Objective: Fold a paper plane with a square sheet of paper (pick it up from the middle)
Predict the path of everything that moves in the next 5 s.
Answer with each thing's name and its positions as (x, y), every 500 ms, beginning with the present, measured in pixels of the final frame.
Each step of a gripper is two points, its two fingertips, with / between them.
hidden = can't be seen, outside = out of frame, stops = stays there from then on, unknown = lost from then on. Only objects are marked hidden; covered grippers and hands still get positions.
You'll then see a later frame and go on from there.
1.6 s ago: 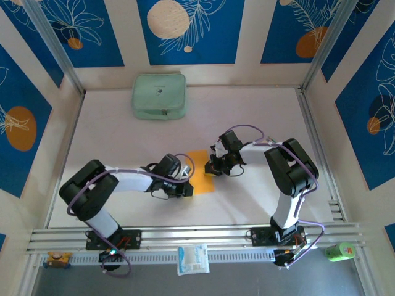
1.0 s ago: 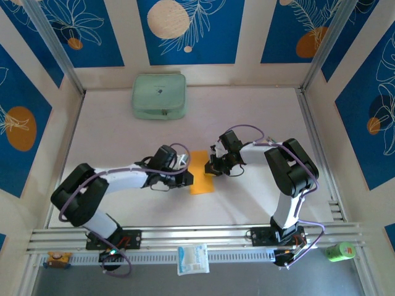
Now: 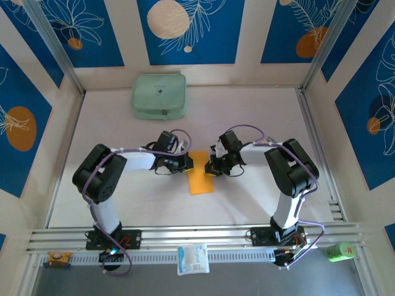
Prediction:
robot's left gripper: (193, 167)/(194, 167) (192, 169)/(193, 169) (192, 176)/(192, 176) (192, 179)/(193, 178) (193, 181)/(194, 181) (192, 158)/(193, 158) (194, 155)/(196, 155) (194, 159)/(196, 159) stops
robot's right gripper: (206, 174)/(206, 174) (206, 174)/(206, 174) (206, 174)/(206, 174) (206, 174)/(206, 174) (206, 174)/(206, 174) (207, 174)/(207, 174) (208, 175)/(208, 175) (212, 179)/(216, 181) (210, 189)/(217, 193) (210, 189)/(216, 193) (208, 184)/(215, 188)

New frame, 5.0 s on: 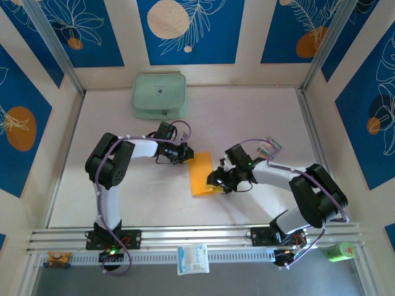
folded orange paper: (202, 174) (202, 174) (201, 173) (202, 172) (204, 171) stops
robot's left gripper: (194, 160)/(195, 159) (194, 160)/(196, 159) (193, 159)/(197, 157) (191, 147)/(198, 146) (197, 166)/(204, 169) (206, 178)/(214, 190) (208, 178)/(214, 192) (209, 184)/(210, 186) (211, 182)/(211, 182) (218, 181)/(218, 181) (210, 177)/(210, 178)
robot's right gripper: (208, 185)/(215, 188) (205, 173)/(211, 178) (207, 175)/(208, 176) (211, 174)/(211, 174) (211, 173)/(212, 174) (211, 172)/(211, 172) (211, 172)/(211, 172) (211, 171)/(212, 173) (225, 166)/(229, 170) (227, 171)/(229, 173) (218, 180)/(219, 180)

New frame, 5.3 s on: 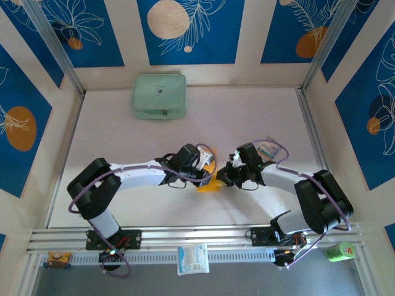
robot's left gripper: (209, 178)/(210, 179) (208, 179)/(210, 180) (209, 180)/(209, 180) (207, 178)/(207, 178) (207, 178)/(208, 178) (207, 177)/(207, 177) (206, 177)/(206, 177) (203, 179)/(203, 179) (200, 179)/(200, 179) (198, 177)/(198, 178) (197, 178)/(197, 178)

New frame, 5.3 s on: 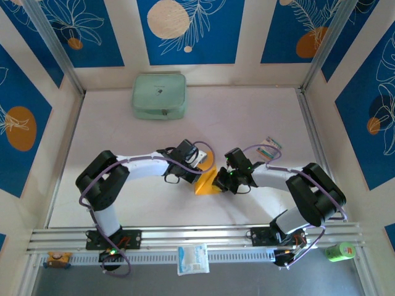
robot's right gripper: (214, 186)/(214, 186) (214, 186)/(215, 186) (214, 186)/(215, 186) (214, 186)/(215, 186) (214, 186)/(214, 186) (214, 186)/(214, 186) (209, 177)/(209, 177) (204, 175)/(204, 175) (206, 179)/(206, 179) (209, 174)/(209, 174) (214, 175)/(214, 175)

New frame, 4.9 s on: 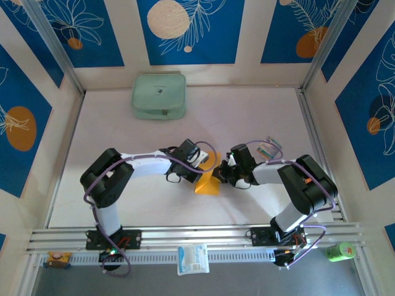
robot's left gripper: (198, 177)/(198, 177) (198, 177)/(198, 177) (198, 177)/(198, 177) (198, 177)/(198, 177) (194, 172)/(199, 175) (205, 175)/(205, 175) (207, 185)/(208, 185) (203, 188)/(204, 188) (201, 189)/(202, 189) (196, 193)/(197, 193) (198, 187)/(199, 187)

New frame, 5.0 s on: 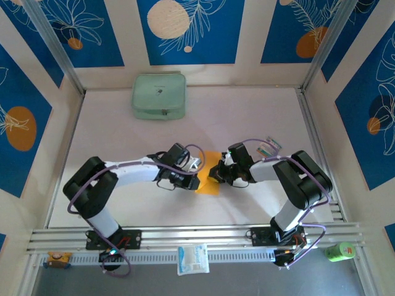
robot's left gripper: (198, 188)/(198, 188) (202, 187)/(202, 187) (202, 187)/(202, 187) (201, 187)/(202, 187) (202, 187)/(202, 187) (202, 187)/(202, 187) (201, 185)/(202, 185) (207, 183)/(207, 183) (204, 185)/(205, 185) stops
robot's right gripper: (209, 176)/(209, 176) (209, 176)/(209, 176) (205, 180)/(205, 180) (211, 175)/(211, 175) (220, 163)/(220, 163) (208, 174)/(208, 174) (210, 176)/(210, 176) stops

